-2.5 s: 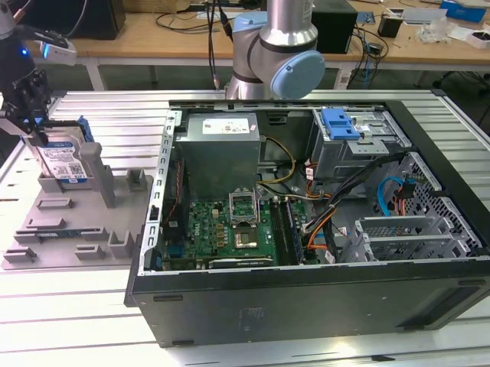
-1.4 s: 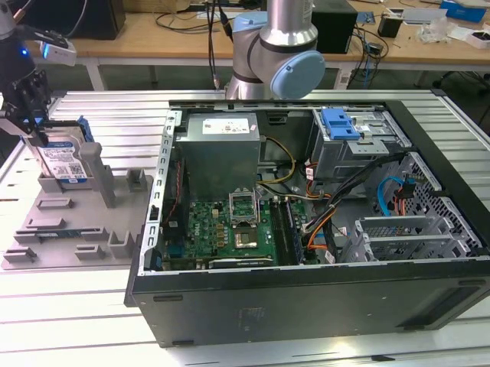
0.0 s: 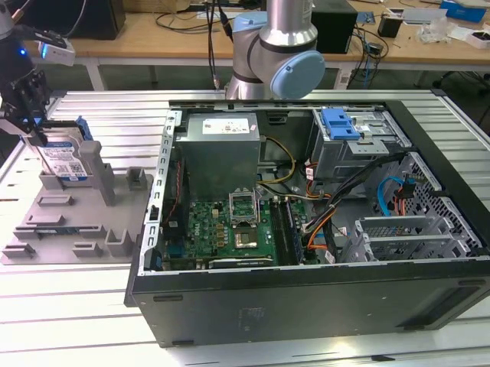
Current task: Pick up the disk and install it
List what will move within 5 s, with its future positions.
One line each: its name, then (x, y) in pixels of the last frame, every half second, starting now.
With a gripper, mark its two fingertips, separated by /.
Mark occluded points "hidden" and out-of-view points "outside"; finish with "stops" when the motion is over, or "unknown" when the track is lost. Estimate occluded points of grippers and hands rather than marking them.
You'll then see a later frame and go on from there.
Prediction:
hard disk in blue caddy: (64, 152) (63, 151) (61, 147) (59, 143) (56, 138) (53, 131) (49, 124) (45, 115) (40, 104) (35, 93) (31, 82)
gripper: (43, 135)/(37, 145) (42, 134)/(36, 145) (41, 131)/(34, 141) (38, 127)/(32, 137) (35, 121)/(28, 131) (30, 112)/(23, 121) (25, 103)/(18, 113) (20, 93)/(12, 102) (14, 82)/(5, 91) (7, 69)/outside outside

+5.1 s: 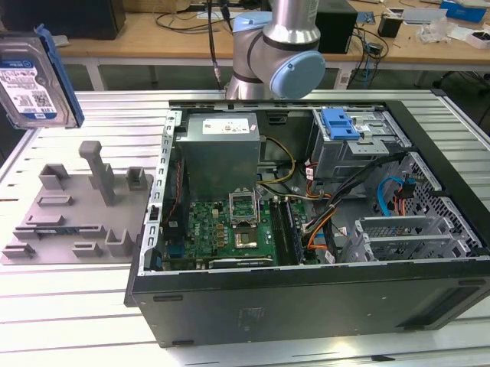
hard disk in blue caddy: (30, 80) (25, 68) (19, 54) (14, 41) (11, 33) (10, 31) (11, 33) (12, 34) (14, 36) (23, 41) (34, 45)

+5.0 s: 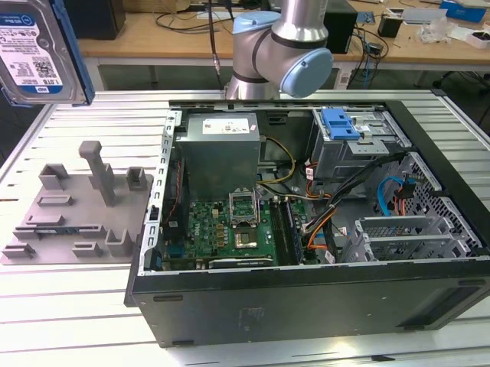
hard disk in blue caddy: (34, 45) (41, 48) (54, 54) (69, 59) (83, 64) (97, 67) (113, 71) (130, 75) (148, 79) (170, 83) (193, 88)
gripper: outside (2, 14)/outside (13, 18)/(1, 28) (27, 24)/(16, 34) (43, 29)/(32, 40) (61, 33)/(51, 44) (77, 36)/(68, 48) (96, 39)/(88, 52) (116, 43)/(109, 56) (136, 46)/(130, 59) (159, 50)/(155, 64)

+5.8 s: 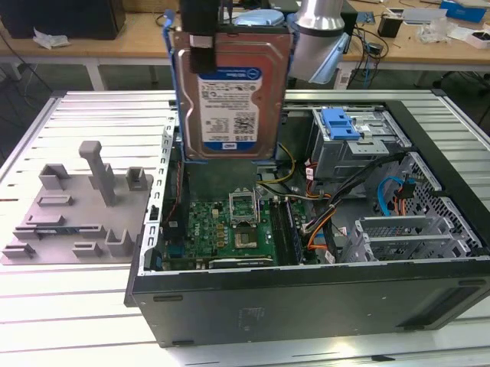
hard disk in blue caddy: (230, 95) (253, 99) (276, 104) (294, 107) (308, 109) (323, 111) (337, 114) (343, 115) stops
gripper: (202, 58)/(201, 72) (225, 62)/(225, 76) (247, 65)/(249, 80) (273, 70)/(277, 85) (300, 74)/(305, 90) (318, 77)/(325, 93) stops

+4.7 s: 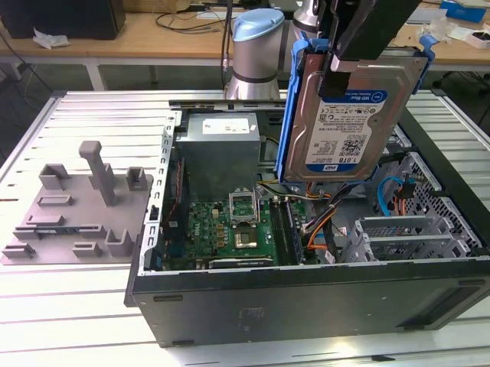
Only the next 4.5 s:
hard disk in blue caddy: (343, 115) (344, 115) (344, 115) (345, 115) (345, 115) (354, 118) (372, 122) (386, 125) (400, 128) (413, 130)
gripper: (318, 77)/(325, 93) (318, 77)/(325, 93) (318, 77)/(325, 93) (317, 76)/(324, 92) (320, 78)/(327, 95) (328, 79)/(336, 96) (347, 82)/(357, 100) (363, 85)/(373, 103) (377, 88)/(388, 106) (393, 90)/(406, 108)

